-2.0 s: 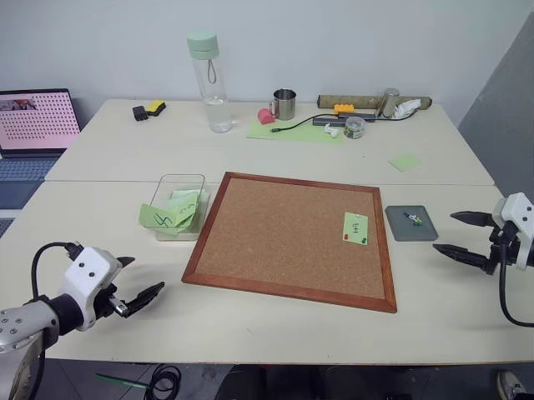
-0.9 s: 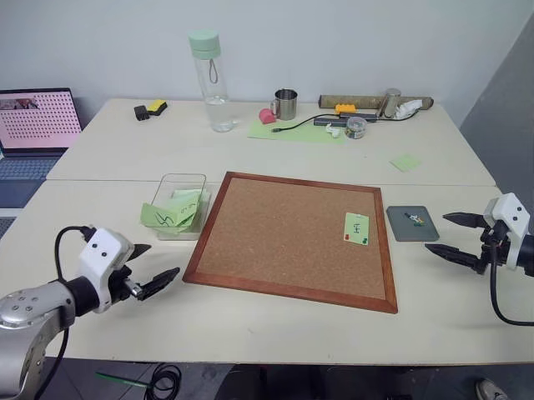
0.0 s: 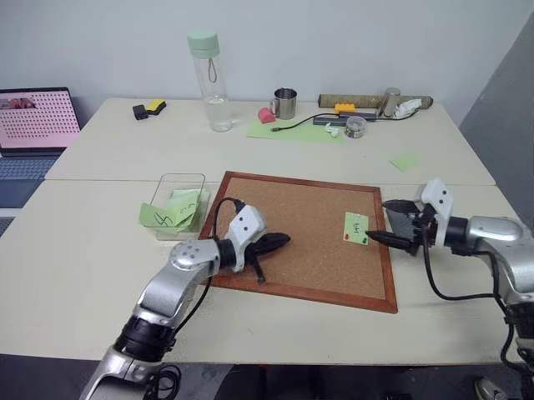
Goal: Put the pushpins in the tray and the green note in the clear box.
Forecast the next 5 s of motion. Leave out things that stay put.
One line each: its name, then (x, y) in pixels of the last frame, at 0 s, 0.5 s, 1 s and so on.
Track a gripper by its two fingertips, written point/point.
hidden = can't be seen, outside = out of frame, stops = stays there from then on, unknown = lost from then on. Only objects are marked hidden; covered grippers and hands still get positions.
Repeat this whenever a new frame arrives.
clear pushpin: (358, 216) (359, 216) (357, 216) (356, 216) (369, 216) (390, 217) (411, 218) hidden hidden hidden hidden
green pushpin: (365, 240) (366, 241) (364, 240) (363, 239) (363, 239) (363, 239) (364, 239) (364, 239) (363, 239) (364, 240) (379, 217)
right gripper: (365, 233)/(381, 204) (351, 223)/(369, 199) (352, 220)/(362, 206) (353, 217)/(357, 213) (363, 218)/(369, 213) (380, 219)/(391, 210) (397, 221)/(414, 207) (381, 231)/(392, 219) (363, 238)/(367, 233) (360, 241)/(363, 238) (375, 217)/(378, 214)

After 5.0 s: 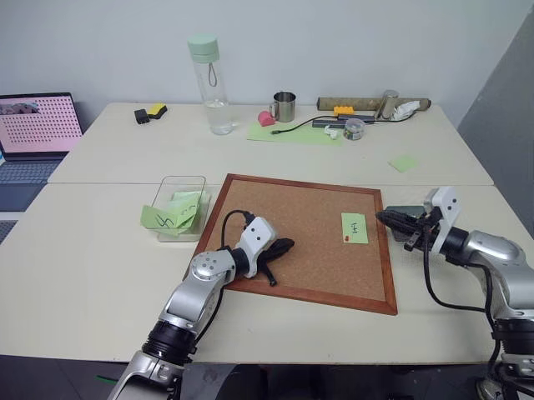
green paper note: (355, 228) (355, 228) (355, 228) (355, 228) (355, 229) (355, 219) (353, 201) (348, 192) (336, 194) (331, 197) (320, 201)
green pushpin: (379, 217) (418, 222) (418, 222) (419, 223) (419, 223) (419, 223) hidden hidden hidden hidden hidden
red pushpin: (347, 238) (348, 238) (347, 238) (348, 239) (348, 238) (345, 230) (344, 218) (340, 213) (330, 218) (335, 216) (372, 201)
left gripper: (295, 243)/(292, 241) (295, 243)/(293, 241) (295, 243)/(293, 241) (295, 243)/(294, 241) (295, 243)/(294, 241) (295, 243)/(294, 241) (309, 227)/(307, 224) (327, 206)/(324, 205) (345, 197)/(342, 197) (338, 195)/(336, 195) (326, 197)/(324, 196)
right gripper: (375, 217)/(378, 214) (415, 222)/(422, 216) (394, 226)/(410, 208) (340, 246)/(352, 226) (344, 240)/(348, 233) (343, 230)/(345, 227) (341, 219)/(343, 216) (337, 215)/(339, 211) (327, 220)/(328, 217) (333, 218)/(334, 214) (370, 202)/(372, 198)

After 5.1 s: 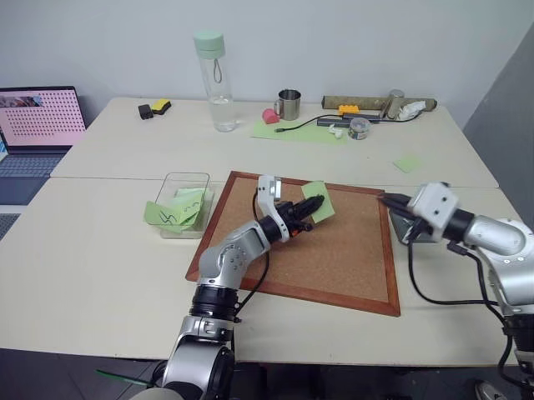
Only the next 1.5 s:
green paper note: (318, 202) (315, 197) (305, 183) (189, 162)
red pushpin: (380, 198) (421, 223) stops
left gripper: (324, 198)/(321, 197) (321, 193)/(319, 193) (311, 179)/(309, 179) (194, 161)/(191, 160)
right gripper: (377, 198)/(380, 195) (418, 223)/(424, 218) (400, 222)/(423, 199) (340, 208)/(350, 169)

